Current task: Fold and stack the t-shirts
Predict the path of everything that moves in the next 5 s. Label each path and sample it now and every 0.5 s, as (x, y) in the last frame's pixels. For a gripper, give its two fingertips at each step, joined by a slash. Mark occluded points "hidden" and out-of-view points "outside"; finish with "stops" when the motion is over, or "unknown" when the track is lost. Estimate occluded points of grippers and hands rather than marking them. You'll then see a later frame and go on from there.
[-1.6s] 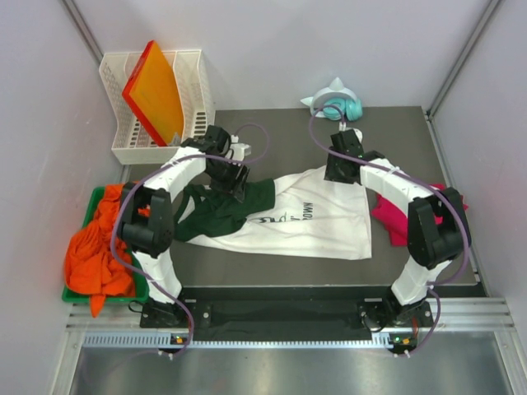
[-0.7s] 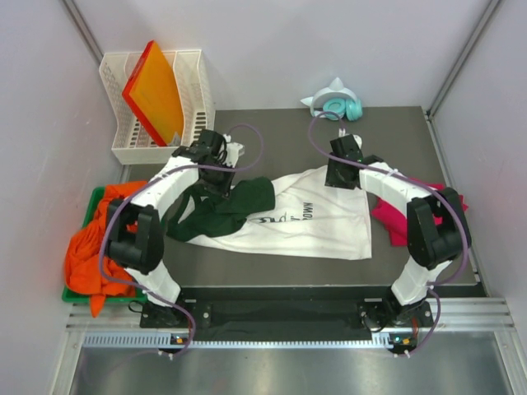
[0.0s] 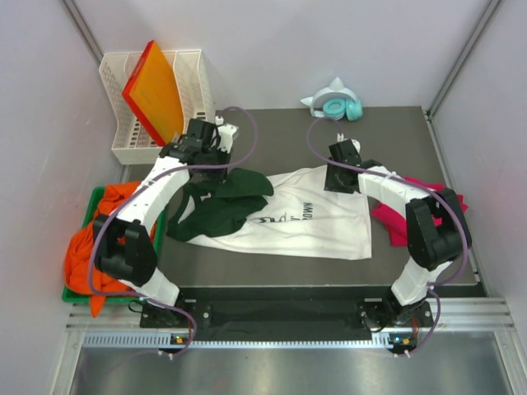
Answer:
white t-shirt with dark green sleeves: (277, 213) (278, 215) (279, 217) (280, 218) (280, 218) (277, 215) (270, 210) (264, 205) stops
robot's left gripper: (227, 179)/(227, 179) (229, 219)/(229, 219) (228, 212)/(230, 213) (232, 180)/(247, 186) (252, 183)/(263, 189) (250, 175)/(250, 175) (231, 143)/(231, 143) (202, 113)/(202, 113) (220, 115)/(220, 115) (230, 130)/(230, 130) (229, 130)/(229, 130)
robot's right gripper: (328, 188)/(339, 189) (323, 188)/(334, 189) (323, 188)/(333, 189) (324, 188)/(334, 189) (326, 188)/(336, 189) (324, 192)/(334, 193) (322, 190)/(332, 191) (322, 190)/(332, 191) (325, 190)/(335, 191) (327, 153)/(337, 155) (326, 165)/(335, 167)

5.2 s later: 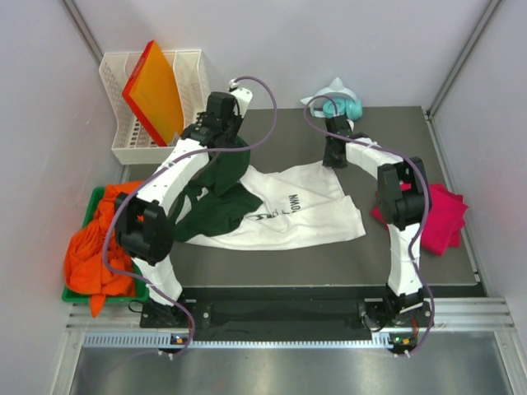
white t-shirt with dark green sleeves: (263, 203) (272, 201) (279, 196) (280, 187) (287, 181) stops
robot's left gripper: (229, 130)/(229, 130) (227, 128)/(227, 128) (233, 118)/(233, 118) (223, 105)/(223, 105) (227, 103)/(227, 103) (223, 110)/(241, 116) (238, 134)/(254, 141) (258, 145)/(272, 154) (247, 149)/(261, 159) (249, 142)/(263, 152) (251, 127)/(264, 136)
robot's right gripper: (327, 166)/(332, 167) (339, 166)/(339, 166) (365, 154)/(365, 154) (368, 139)/(368, 139) (384, 141)/(385, 141) (381, 142)/(381, 142) (380, 142)/(380, 142) (380, 145)/(380, 145) (376, 146)/(376, 146) stops

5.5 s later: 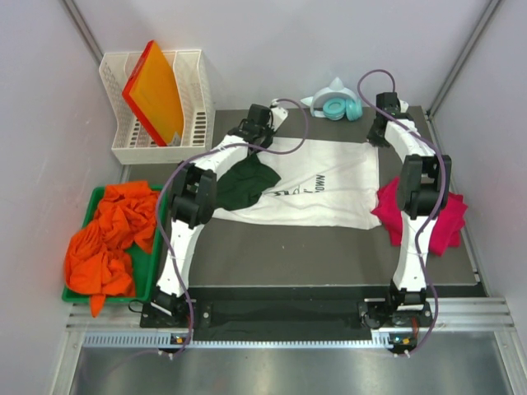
white t-shirt with dark green sleeves: (290, 182) (290, 182) (290, 182) (290, 182) (288, 180) (287, 180) (284, 184) (281, 188) (279, 192) (280, 196) (282, 198)
robot's left gripper: (254, 135)/(261, 141) (255, 137)/(255, 137) (244, 133)/(257, 143) (251, 140)/(251, 140) (237, 122)/(237, 122) (231, 122)/(231, 122) (228, 134)/(228, 134) (221, 142)/(221, 142) (215, 157)/(215, 157) (220, 183)/(220, 183) (217, 201)/(217, 201)
robot's right gripper: (373, 145)/(374, 146) (373, 146)/(374, 146) (373, 149)/(373, 149) (373, 149)/(373, 149) (373, 150)/(373, 150) (373, 149)/(373, 149) (377, 149)/(377, 150) (374, 158)/(374, 159) (376, 180)/(376, 180) (374, 200)/(375, 200) (365, 219)/(366, 219)

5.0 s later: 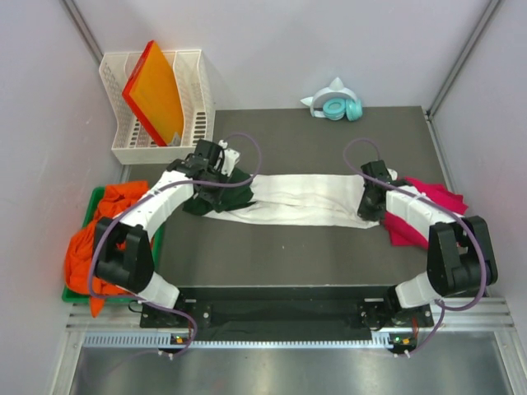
robot's left gripper: (218, 200)/(218, 200) (215, 208)/(215, 208) (214, 214)/(214, 214) (208, 180)/(232, 192) (231, 177)/(250, 186) (246, 181)/(264, 195) (249, 190)/(249, 190) (229, 176)/(229, 176) (201, 198)/(201, 198) (180, 207)/(180, 207) (167, 203)/(191, 214)
robot's right gripper: (365, 218)/(365, 218) (377, 218)/(377, 218) (381, 219)/(381, 219) (376, 183)/(389, 189) (348, 184)/(358, 187) (350, 188)/(359, 190) (350, 191)/(358, 194) (350, 191)/(356, 193) (343, 196)/(349, 197) stops

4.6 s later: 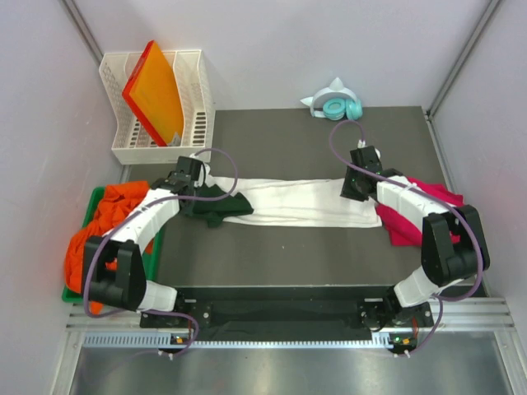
robot's left gripper: (178, 209)/(178, 209) (177, 193)/(200, 203) (208, 187)/(230, 197) (217, 176)/(230, 182) (219, 193)/(219, 193) (212, 194)/(212, 194) (215, 229)/(216, 229) (215, 209)/(231, 219) (221, 196)/(234, 202) (213, 193)/(224, 198) (205, 191)/(217, 195)
robot's right gripper: (343, 195)/(348, 196) (341, 196)/(347, 197) (337, 195)/(342, 196) (337, 195)/(342, 196) (336, 196)/(341, 197) (336, 197)/(341, 198) (334, 197)/(339, 198) (335, 198)/(340, 199) (346, 197)/(351, 198) (353, 200)/(357, 201) (356, 198)/(360, 200)

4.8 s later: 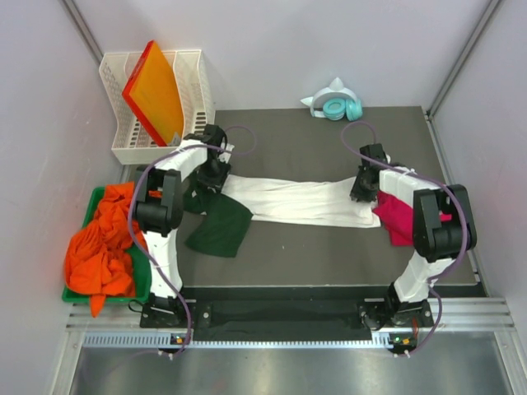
robot's left gripper: (206, 191)/(218, 195) (202, 181)/(218, 185) (188, 195)/(206, 202) (187, 217)/(203, 224) (194, 221)/(209, 226) (186, 230)/(200, 239) (189, 245)/(201, 253) (189, 244)/(202, 252) (189, 249)/(193, 252) (186, 235)/(203, 246) (186, 245)/(201, 253)
robot's right gripper: (355, 199)/(359, 200) (358, 198)/(363, 200) (347, 193)/(353, 194) (317, 209)/(323, 209) (267, 231)/(273, 229) (267, 230)/(273, 228) (277, 224)/(284, 222) (284, 222)/(290, 220) (285, 221)/(292, 219) (289, 217)/(295, 215) (293, 217)/(300, 215)

